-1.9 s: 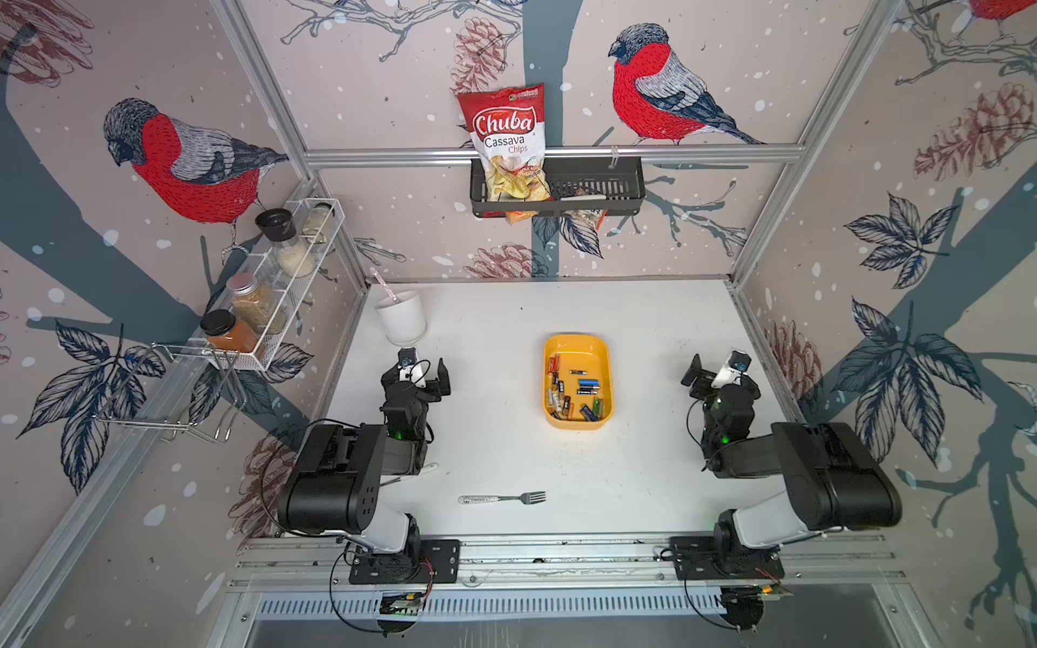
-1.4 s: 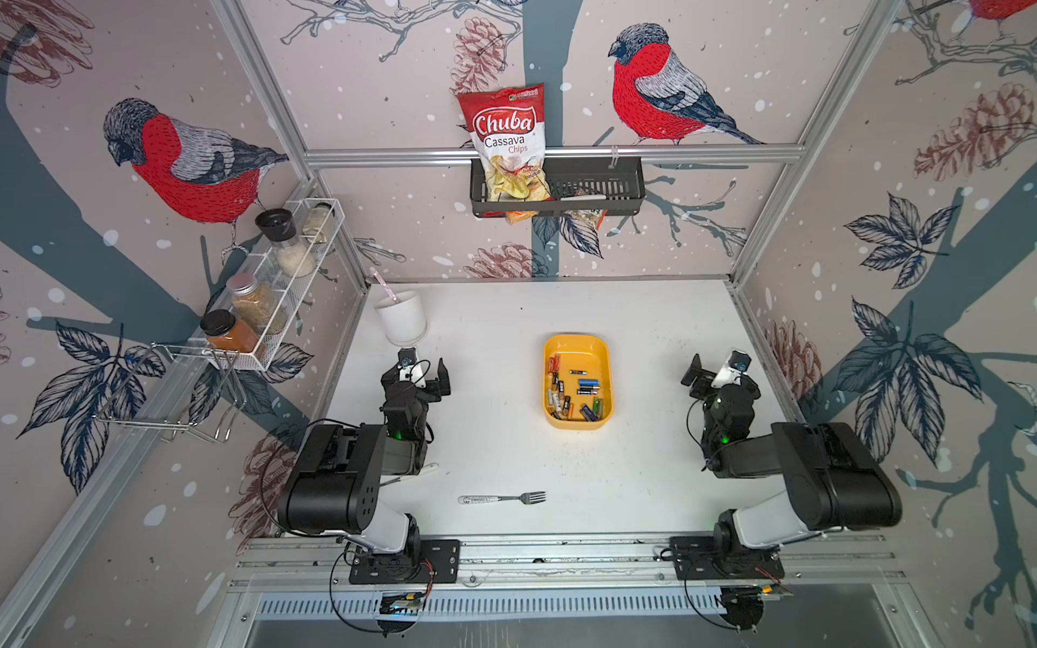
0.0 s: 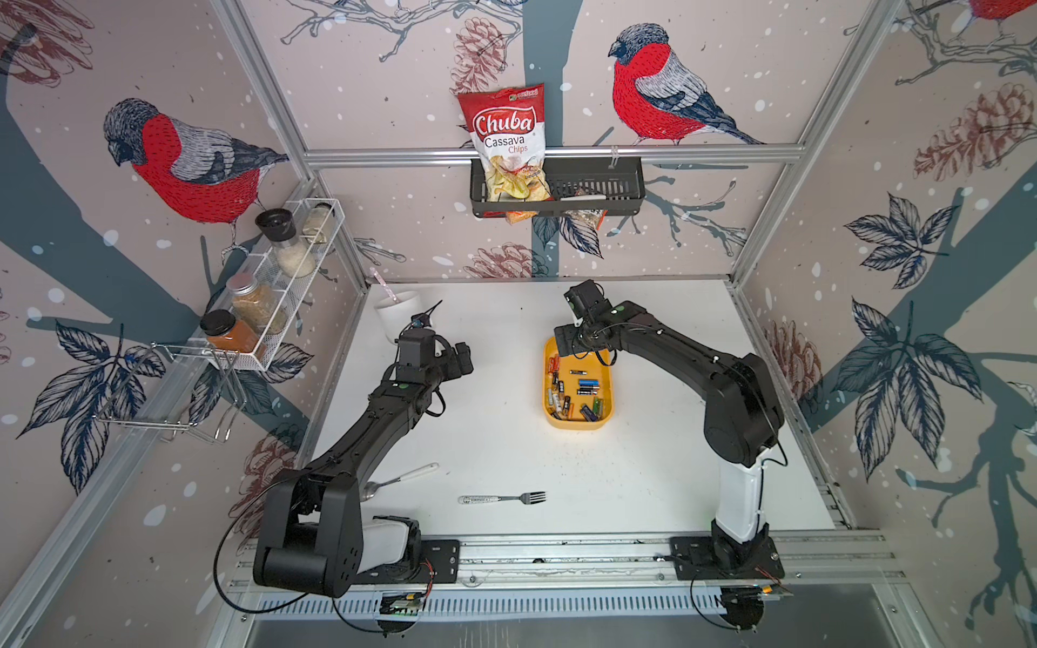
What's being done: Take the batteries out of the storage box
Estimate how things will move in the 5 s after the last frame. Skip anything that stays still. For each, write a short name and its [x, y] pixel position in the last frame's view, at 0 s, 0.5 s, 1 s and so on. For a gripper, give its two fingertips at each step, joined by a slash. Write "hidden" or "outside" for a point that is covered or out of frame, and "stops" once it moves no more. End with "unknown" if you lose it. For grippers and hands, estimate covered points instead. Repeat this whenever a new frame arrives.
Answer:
yellow storage box: [577, 381] [577, 381] [577, 381] [577, 381] [576, 384] [572, 381] [567, 382] [560, 383] [553, 378] stops
dark blue battery: [588, 411] [588, 411] [588, 411] [588, 411] [583, 415] [580, 410] [582, 395] [569, 378] [557, 373] stops
orange battery: [565, 407] [565, 407] [565, 407] [565, 407] [564, 409] [565, 403] [570, 394] [561, 378] [551, 372] stops
blue-grey battery: [587, 390] [587, 390] [587, 390] [587, 390] [587, 394] [583, 389] [575, 386] [554, 377] [544, 371] stops
robot's left gripper: [432, 358]/[467, 349] [498, 355]/[529, 353] [533, 358]/[557, 358] [540, 363]/[551, 364] [547, 365]/[548, 365] [546, 359]/[548, 358] [537, 367]/[539, 366] [525, 372]/[528, 371] [517, 371]/[520, 370] [515, 365]/[521, 363] [499, 351]/[523, 344]
robot's right gripper: [560, 344]/[593, 337] [595, 329]/[631, 328] [622, 339]/[659, 340] [632, 344]/[669, 346] [632, 345]/[670, 346] [634, 330]/[673, 332] [637, 323]/[676, 326] [633, 325]/[672, 328] [615, 329]/[652, 330] [588, 338]/[625, 334] [559, 343]/[590, 334]

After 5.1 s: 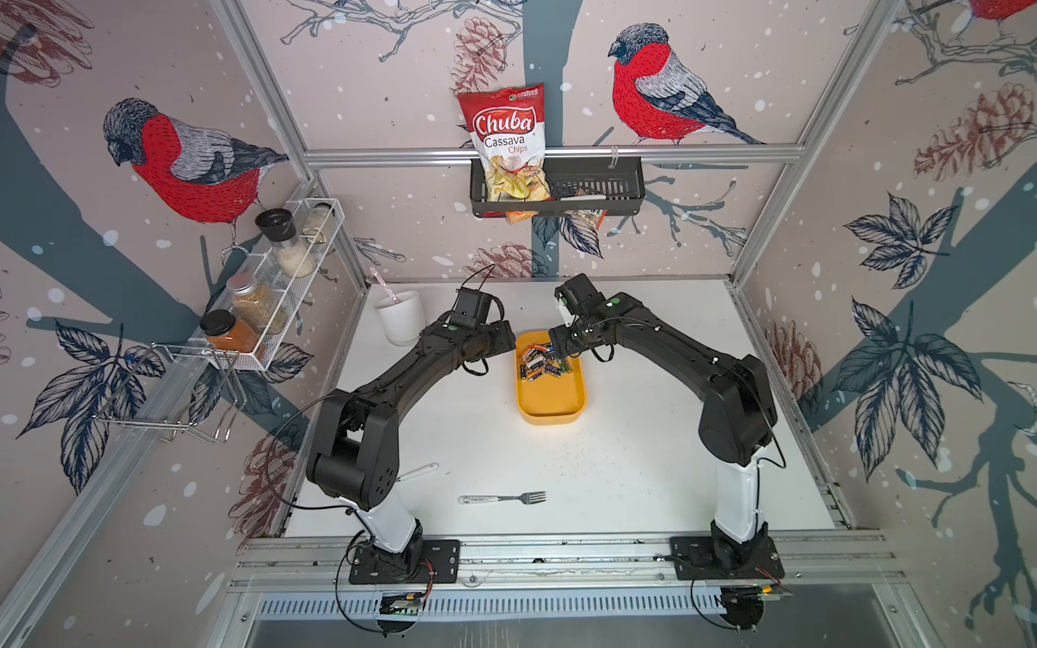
dark blue battery: [553, 371] [553, 371] [553, 371] [553, 371] [553, 369] [568, 356] [592, 356] [611, 378] stops
robot's left gripper: [489, 346]/[513, 338] [471, 363]/[495, 354] [472, 370]/[496, 361] [474, 370]/[497, 362] [474, 369]/[498, 361] [476, 360]/[499, 353] [491, 347]/[514, 342] [505, 348]/[528, 345] [509, 352]/[532, 349] [512, 354]/[535, 351] [521, 355]/[545, 354]
robot's right gripper: [555, 347]/[580, 339] [550, 366]/[563, 360] [548, 369]/[558, 363] [548, 368]/[555, 364] [549, 370]/[554, 367] [551, 355]/[557, 353] [596, 351]/[602, 350] [606, 375]/[612, 375] stops

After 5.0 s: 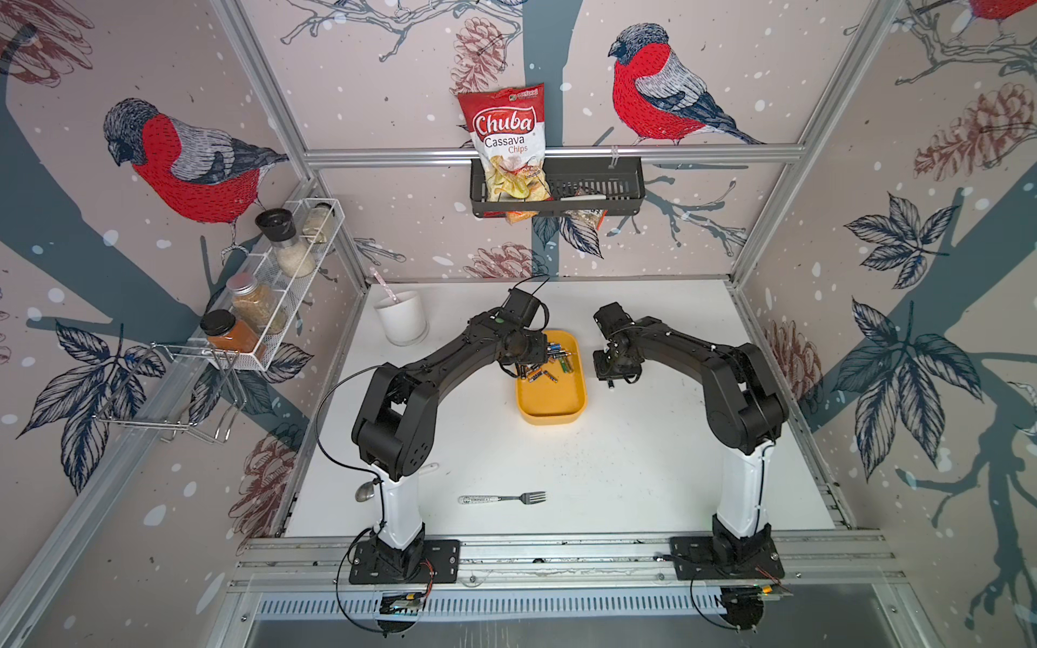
orange battery: [549, 374] [549, 374] [549, 374] [549, 374] [549, 374] [549, 374] [549, 374] [546, 371] [527, 356] [494, 356] [493, 373]
robot's left gripper: [521, 355]/[545, 354] [532, 365]/[556, 365] [539, 370]/[559, 370] [546, 373]/[560, 373] [547, 376]/[557, 376] [549, 377]/[553, 378] [550, 376]/[554, 376] [553, 372]/[557, 373] [534, 354]/[537, 353] [503, 354]/[507, 354] [498, 373]/[502, 373]
robot's right gripper: [600, 376]/[615, 374] [601, 361]/[618, 360] [610, 356]/[627, 356] [615, 358]/[633, 358] [617, 359]/[635, 359] [615, 360]/[633, 360] [611, 357]/[629, 357] [597, 344]/[614, 343] [582, 343]/[599, 341] [569, 344]/[586, 342] [557, 351]/[574, 349]

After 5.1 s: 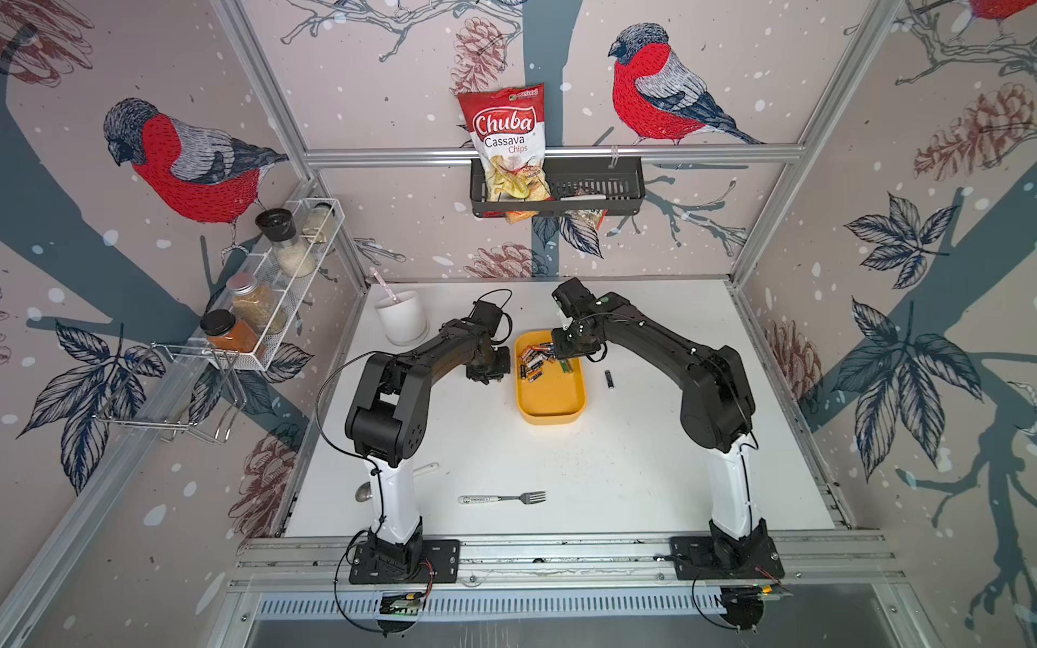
robot's right gripper: [555, 354]/[572, 351] [548, 361]/[565, 358] [546, 362]/[563, 359] [545, 362]/[562, 359] [540, 368]/[557, 364] [534, 376]/[550, 372] [530, 376]/[547, 372] [535, 380]/[552, 375] stops

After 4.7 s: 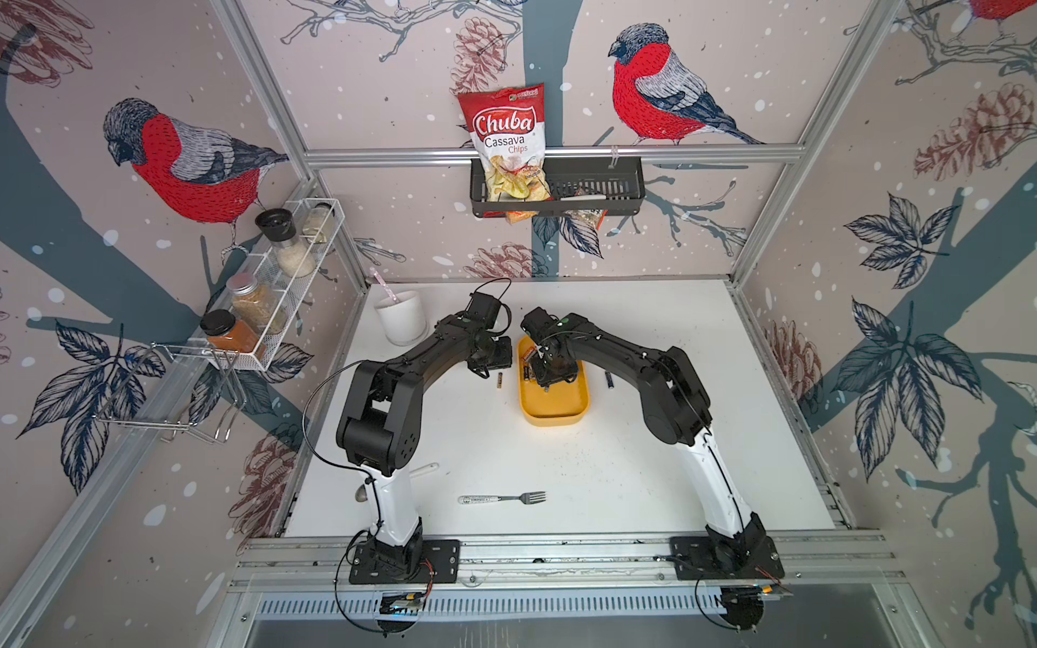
blue-grey battery: hidden hidden hidden hidden hidden hidden [548, 372] [563, 360] [590, 356] [618, 368] [622, 375]
robot's right gripper: [542, 382]/[556, 378] [543, 381]/[557, 377] [537, 379]/[551, 376] [539, 385]/[549, 382] [542, 385]/[549, 383] [544, 384]/[548, 383] [548, 376]/[552, 375] [555, 357]/[560, 356] [586, 353]/[591, 352] [620, 369]/[625, 368] [621, 373]/[626, 372]

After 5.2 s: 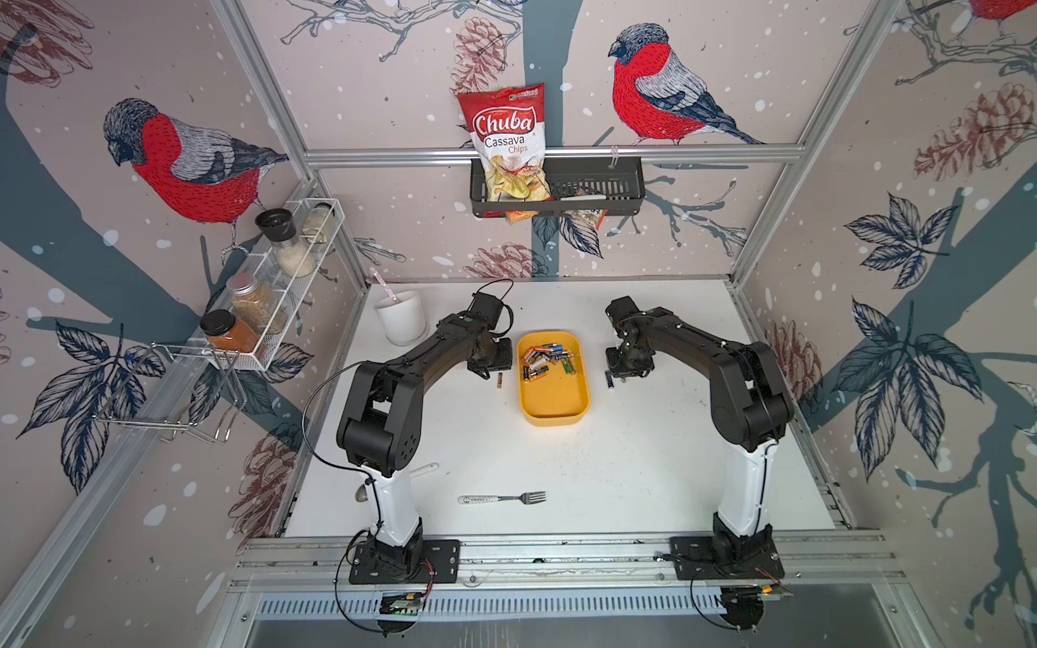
robot's left gripper: [495, 366]/[510, 364] [495, 366]/[510, 364] [495, 366]/[510, 365] [495, 366]/[510, 364] [494, 361]/[509, 359] [509, 346]/[524, 346] [530, 353]/[545, 355] [535, 363]/[549, 367] stops

